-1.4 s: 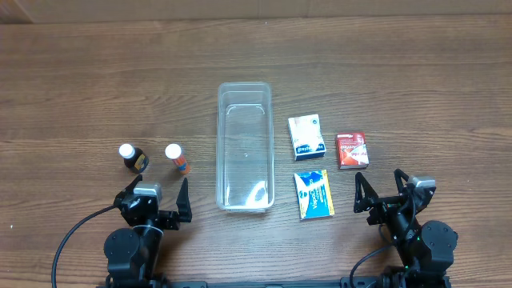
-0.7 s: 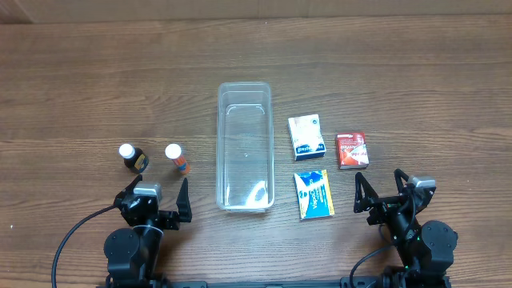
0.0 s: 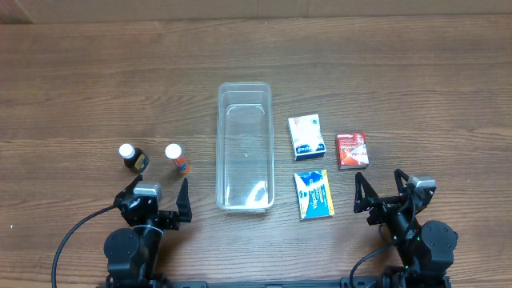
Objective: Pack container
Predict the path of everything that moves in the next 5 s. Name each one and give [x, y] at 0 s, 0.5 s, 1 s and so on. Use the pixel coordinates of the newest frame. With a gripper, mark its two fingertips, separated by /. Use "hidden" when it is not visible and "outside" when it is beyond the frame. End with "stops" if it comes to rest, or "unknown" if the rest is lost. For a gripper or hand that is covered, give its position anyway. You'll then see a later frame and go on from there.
white and blue plaster box: [306, 137] [306, 137] [306, 137] [306, 137] [306, 137] [306, 138] [289, 135] [261, 128] [240, 122] stops
robot's right gripper: [357, 176]/[394, 173] [357, 176]/[394, 173] [356, 168]/[391, 159] [369, 97]/[404, 105] [296, 123]/[333, 123] [291, 143]/[321, 142] [292, 116]/[314, 116] [237, 126]/[261, 127] [234, 123]/[262, 120] [308, 153]/[352, 152] [302, 204]/[338, 200]

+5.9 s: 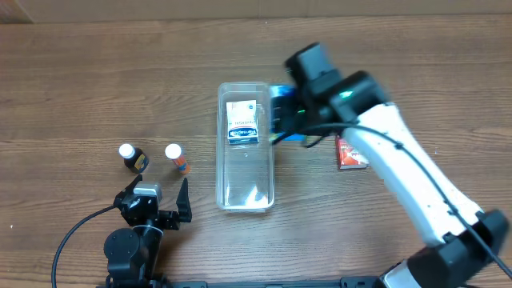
blue and yellow VapoDrops box: [288, 113] [242, 155] [240, 165] [240, 170] stops
red Panadol box: [352, 150] [352, 150] [352, 150] [352, 150] [351, 151] [297, 120] [243, 114] [236, 118] stops
robot's left gripper: [143, 177]/[184, 180] [143, 177]/[184, 180] [143, 177]/[184, 180] [143, 177]/[184, 180] [143, 177]/[184, 180] [143, 177]/[184, 180] [143, 177]/[184, 180] [143, 177]/[184, 180] [135, 169]/[178, 171] [76, 104]/[132, 93] [97, 148]/[137, 133]
robot's right gripper: [272, 127]/[304, 126] [232, 161]/[262, 160] [224, 160]/[263, 160] [334, 118]/[374, 125] [336, 156]/[372, 156] [312, 104]/[339, 106] [228, 121]/[256, 119] [284, 59]/[329, 67] [407, 55]/[442, 87] stops

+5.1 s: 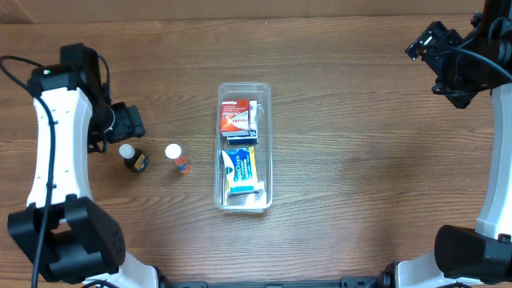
clear plastic container: [244, 146] [244, 146] [244, 146] [246, 146] [249, 145] [251, 145] [253, 145] [255, 145] stops
white and blue plaster box: [242, 122] [242, 122] [242, 122] hidden hidden hidden hidden hidden hidden [258, 121] [258, 121]
blue and yellow VapoDrops box: [240, 170] [240, 170] [240, 170] [242, 170] [244, 170] [246, 170] [248, 169] [249, 169] stops
red Panadol box: [235, 118] [235, 118] [235, 118] hidden hidden hidden hidden hidden hidden [250, 117] [250, 117]
dark bottle with white cap: [134, 158] [136, 158] hidden hidden hidden hidden hidden hidden hidden [274, 142] [274, 142]
robot's left gripper: [103, 150]/[140, 136] [130, 158]/[139, 155] [120, 119]/[131, 115] [238, 111]/[248, 108] [256, 138]/[264, 131] [271, 144]/[278, 137] [272, 157]/[280, 151] [267, 156]/[274, 149] [276, 162]/[284, 156] [264, 137]/[278, 126] [149, 111]/[193, 99]

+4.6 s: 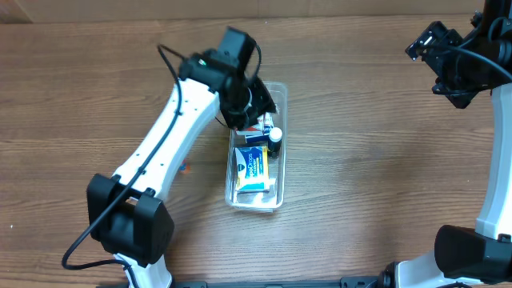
orange tube with white cap: [178, 158] [178, 158] [178, 158] [183, 153] [202, 130] hidden [274, 156] stops
robot's left gripper: [258, 122]/[274, 110] [133, 118]/[176, 107] [155, 153]/[185, 152] [172, 155]/[181, 155] [222, 119]/[232, 121] [267, 149]/[276, 152] [256, 147]/[290, 159] [181, 95]/[239, 107] [89, 152]/[160, 167] [125, 138]/[177, 154] [166, 174]/[206, 193]

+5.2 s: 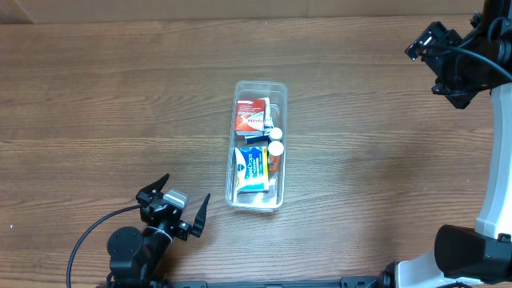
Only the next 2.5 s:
robot's right gripper: [407, 56]/[442, 88] [407, 56]/[442, 88] [426, 107]/[481, 118] [374, 183]/[416, 185] [368, 177]/[408, 179] [368, 177]/[408, 179]

